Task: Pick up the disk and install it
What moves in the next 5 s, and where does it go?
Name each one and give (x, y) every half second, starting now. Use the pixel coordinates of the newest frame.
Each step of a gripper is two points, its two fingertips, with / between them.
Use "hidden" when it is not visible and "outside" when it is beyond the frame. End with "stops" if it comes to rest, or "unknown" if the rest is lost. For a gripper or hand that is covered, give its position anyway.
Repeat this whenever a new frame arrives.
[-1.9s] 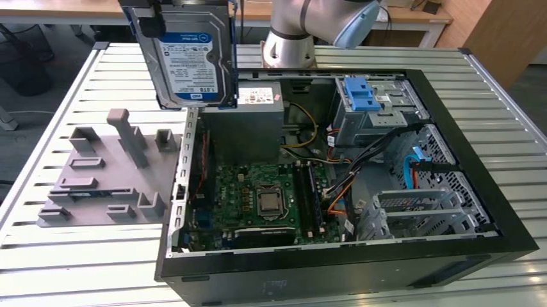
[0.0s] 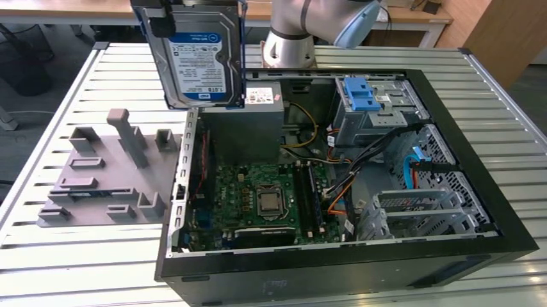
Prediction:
hard disk in blue caddy: (198, 56) (201, 56) (204, 56) (206, 56) (208, 56) (210, 56) (213, 56) (215, 56) (217, 56) (220, 56) (222, 56)
gripper: (170, 26)/(167, 38) (173, 26)/(169, 38) (175, 26)/(172, 39) (178, 26)/(174, 38) (180, 26)/(177, 38) (183, 26)/(179, 38) (185, 26)/(182, 38) (187, 26)/(185, 38) (190, 26)/(187, 38) (192, 26)/(190, 38) (195, 26)/(192, 38)

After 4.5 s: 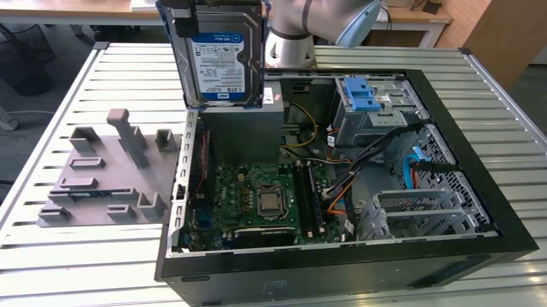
hard disk in blue caddy: (220, 56) (222, 56) (225, 56) (227, 56) (230, 56) (232, 56) (234, 56) (236, 56) (238, 56) stops
gripper: (192, 26)/(190, 38) (195, 26)/(192, 38) (197, 26)/(195, 38) (200, 26)/(197, 38) (202, 26)/(200, 38) (204, 26)/(202, 38) (207, 26)/(205, 38) (209, 26)/(207, 38) (212, 26)/(210, 38) (214, 26)/(213, 38) (216, 26)/(215, 38)

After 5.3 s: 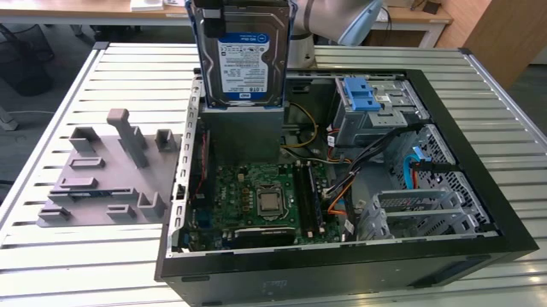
hard disk in blue caddy: (244, 56) (247, 56) (249, 56) (251, 56) (254, 56) (256, 56) (258, 56) (261, 56) stops
gripper: (218, 26)/(216, 38) (220, 26)/(219, 38) (222, 26)/(221, 38) (225, 26)/(224, 38) (227, 26)/(226, 38) (230, 26)/(229, 38) (232, 26)/(231, 38) (234, 26)/(234, 38) stops

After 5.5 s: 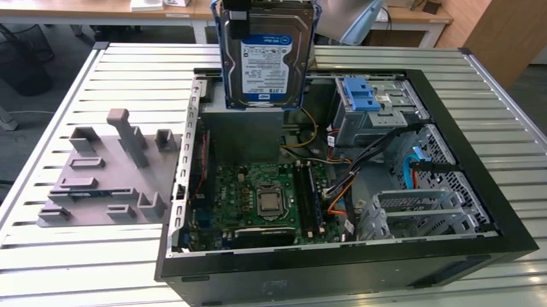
hard disk in blue caddy: (266, 58) (269, 59) (273, 59) (276, 60) (278, 61) (279, 61) (279, 63) (279, 64) (282, 65) (287, 66) (292, 66)
gripper: (240, 27)/(239, 40) (240, 30)/(239, 42) (245, 30)/(244, 43) (252, 30)/(252, 43) (253, 30)/(254, 43) (254, 31)/(254, 43) (254, 33)/(254, 45) (254, 34)/(254, 47) (255, 34)/(255, 47) (261, 35)/(262, 48) (267, 35)/(268, 48)

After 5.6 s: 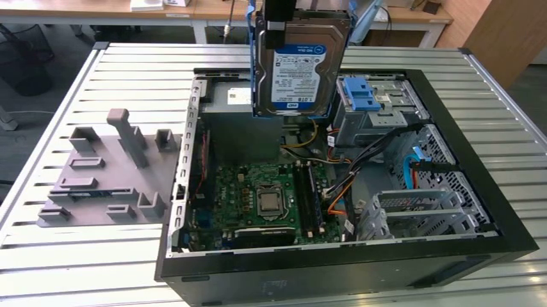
hard disk in blue caddy: (297, 67) (298, 67) (299, 68) (300, 69) (300, 70) (301, 72) (302, 72) (304, 72) (307, 72) (309, 72) (311, 73)
gripper: (272, 36)/(273, 49) (274, 36)/(275, 49) (274, 36)/(275, 49) (274, 37)/(275, 50) (274, 39)/(275, 53) (274, 41)/(276, 55) (275, 42)/(276, 55) (279, 42)/(280, 55) (281, 42)/(283, 55) stops

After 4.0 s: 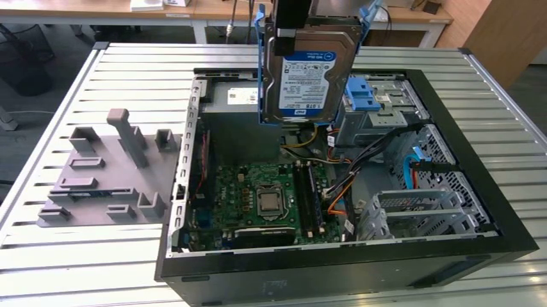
hard disk in blue caddy: (307, 72) (309, 72) (311, 73) (312, 73) (312, 74) (313, 79) (315, 83) (317, 85) (320, 89) (322, 94) (325, 99)
gripper: (281, 42)/(283, 55) (283, 42)/(285, 55) (285, 42)/(287, 55) (285, 42)/(287, 55) (285, 43)/(287, 57) (286, 48)/(288, 62) (287, 52)/(289, 67) (291, 53)/(293, 68) (294, 55)/(297, 70) (296, 60)/(298, 75) (297, 66)/(299, 82)

